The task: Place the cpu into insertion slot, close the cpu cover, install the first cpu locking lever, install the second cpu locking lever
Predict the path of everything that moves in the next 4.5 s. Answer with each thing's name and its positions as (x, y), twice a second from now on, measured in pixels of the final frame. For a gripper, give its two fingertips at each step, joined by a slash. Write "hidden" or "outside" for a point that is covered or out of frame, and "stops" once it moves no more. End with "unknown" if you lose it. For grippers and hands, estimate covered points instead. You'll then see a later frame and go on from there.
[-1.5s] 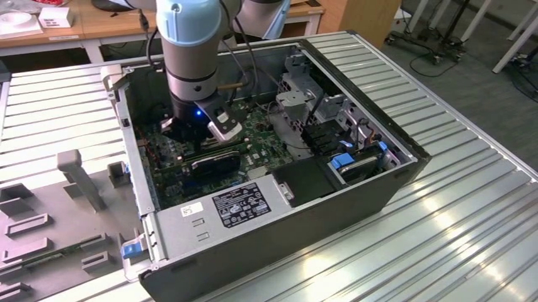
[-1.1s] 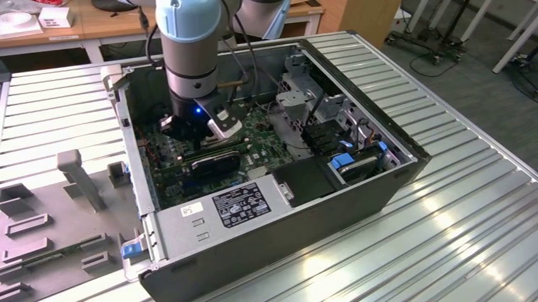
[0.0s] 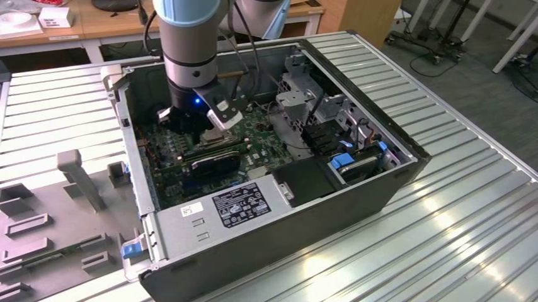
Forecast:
gripper: (198, 142)/(198, 142) (199, 142)/(199, 142) (205, 140)/(205, 140) (210, 139)/(210, 139) (212, 138)/(212, 139) (211, 137)/(211, 137) (210, 135)/(210, 135) stops

